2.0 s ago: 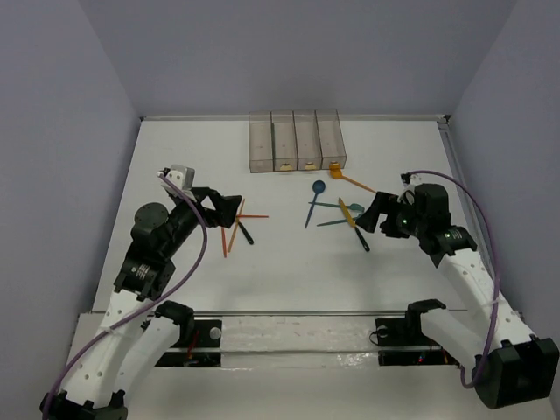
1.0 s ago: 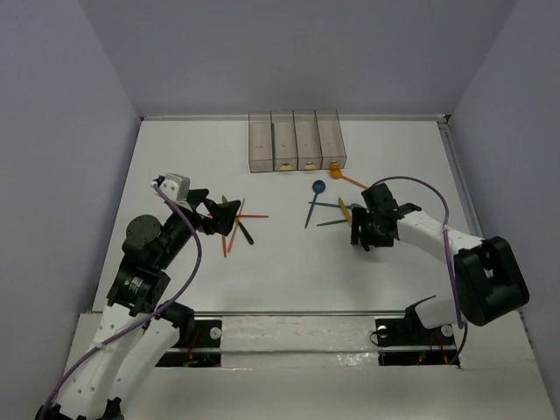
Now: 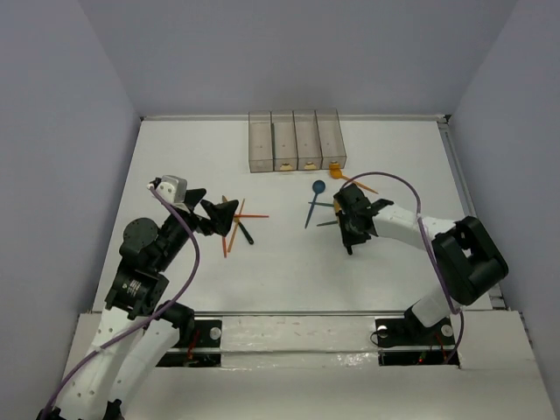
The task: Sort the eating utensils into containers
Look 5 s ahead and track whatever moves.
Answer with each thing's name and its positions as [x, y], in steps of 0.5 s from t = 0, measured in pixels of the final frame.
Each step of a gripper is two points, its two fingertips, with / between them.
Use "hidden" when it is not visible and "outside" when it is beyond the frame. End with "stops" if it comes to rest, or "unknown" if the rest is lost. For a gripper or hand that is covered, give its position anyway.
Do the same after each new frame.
gold knife with dark handle: [342, 227] [330, 198] [296, 130] [309, 129] [304, 144] stops
left gripper: [238, 201]/[206, 190] [238, 201]/[206, 190] [236, 201]/[204, 190] [237, 201]/[205, 191] [236, 201]/[204, 191] [225, 193]/[191, 189] [219, 190]/[185, 190] stops
right gripper: [344, 241]/[350, 241] [333, 218]/[338, 217] [297, 152]/[302, 152] [309, 147]/[314, 147] [297, 153]/[314, 154] [265, 208]/[282, 210] [247, 242]/[259, 233] [248, 243]/[254, 239] [252, 243]/[258, 240] [262, 245]/[268, 242] [280, 240]/[285, 239]

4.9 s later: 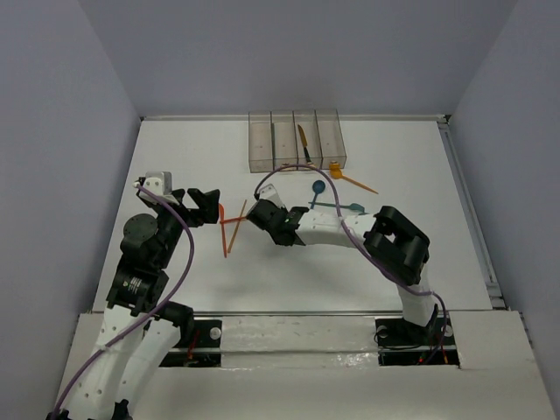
gold knife with dark handle: hidden hidden [307, 131] [306, 133] [302, 137] [299, 143] stops
left gripper: [219, 190]/[184, 190] [219, 190]/[184, 190] [219, 189]/[185, 190] [221, 191]/[188, 192] [221, 206]/[193, 208] [220, 231]/[200, 231] [225, 242]/[211, 244] [228, 238]/[218, 240] [231, 237]/[222, 237] stops
right gripper: [276, 244]/[281, 242] [297, 225]/[302, 224] [303, 175]/[308, 175] [305, 155]/[311, 155] [303, 160]/[313, 162] [299, 168]/[318, 175] [302, 200]/[322, 208] [301, 206]/[321, 214] stops

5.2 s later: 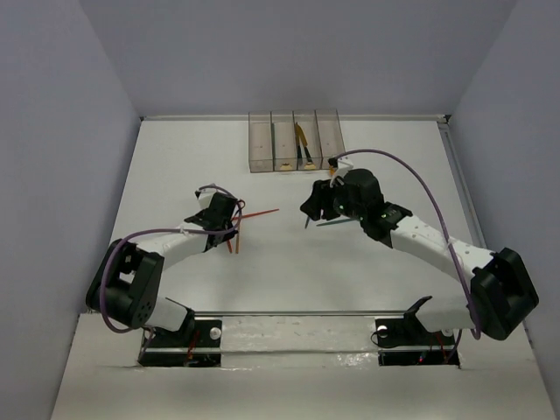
orange plastic knife: [226, 228] [218, 233] [218, 212] [252, 161] [299, 124] [312, 125] [310, 132] [302, 143] stops
left gripper: [231, 234]/[224, 236] [222, 239]/[216, 240] [222, 218]/[217, 219] [256, 166]/[250, 168] [302, 130]/[297, 131] [314, 131]/[310, 132] [317, 135]/[308, 135] [320, 122]/[297, 121] [278, 136]/[245, 136] [231, 181]/[196, 183] [221, 197]/[185, 196]
right gripper: [301, 209]/[323, 218] [304, 208]/[327, 218] [307, 206]/[330, 218] [318, 207]/[341, 221] [334, 213]/[355, 231] [336, 219]/[357, 236] [336, 220]/[357, 238] [334, 219]/[353, 234] [305, 221]/[323, 228] [268, 226]/[285, 227] [244, 225]/[259, 225]

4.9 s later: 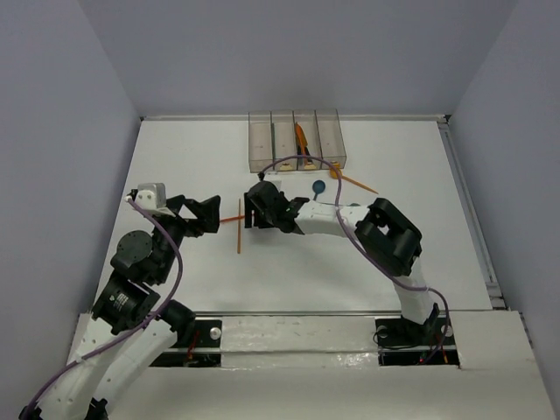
red-orange chopstick: [249, 215] [249, 215] [248, 213] [248, 213] [257, 215] [265, 214] [270, 209] [271, 154] [263, 130] [265, 137] [266, 143]
right gripper: [247, 228]/[262, 227] [238, 218]/[252, 220] [239, 217]/[250, 218] [239, 216]/[247, 217] [254, 219]/[261, 219] [263, 225]/[272, 225] [271, 226]/[278, 225] [274, 171]/[279, 171] [263, 143]/[267, 145] [248, 185]/[260, 186] [235, 232]/[250, 229]

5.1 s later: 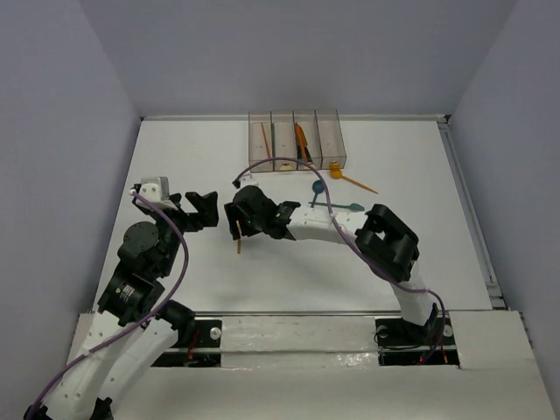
light orange chopstick: [239, 226] [239, 226] [242, 224] [260, 180] [264, 135] [260, 138] [260, 143] stops
right gripper: [234, 239]/[248, 235] [234, 243]/[244, 240] [243, 241]/[251, 240] [262, 190]/[268, 191] [264, 139]/[268, 143] [269, 145]/[274, 149] [291, 154]/[299, 159] [348, 200]/[359, 204] [356, 196]/[368, 200] [355, 183]/[368, 185] [353, 186]/[364, 185]

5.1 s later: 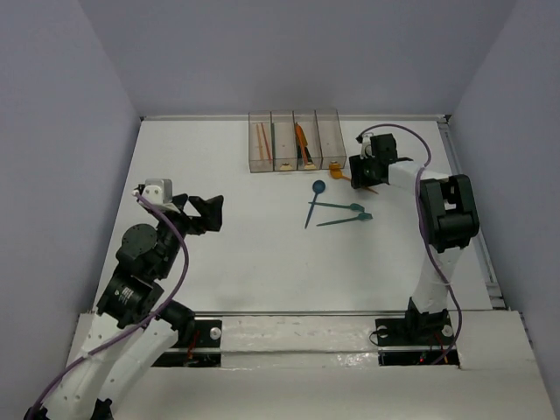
orange spoon: [351, 181] [351, 184] [353, 178] [329, 154] [300, 136] [284, 134] [280, 144] stops
blue spoon: [314, 201] [314, 201] [314, 202] [314, 202] [314, 202] [314, 202] [314, 202] [314, 202] [309, 197] [297, 171] [281, 128]
teal fork: [339, 206] [340, 205] [343, 209] [344, 217] stops
left gripper: [222, 196]/[187, 194] [229, 193]/[196, 194] stops
right gripper: [353, 186]/[363, 186] [353, 192]/[359, 190] [353, 188]/[358, 188] [330, 165]/[335, 168] [298, 147]/[304, 150] [287, 144]/[295, 149] [297, 179]/[309, 183] [306, 212]/[317, 213] [306, 207]/[313, 208] [296, 182]/[301, 184] [280, 138]/[285, 141]

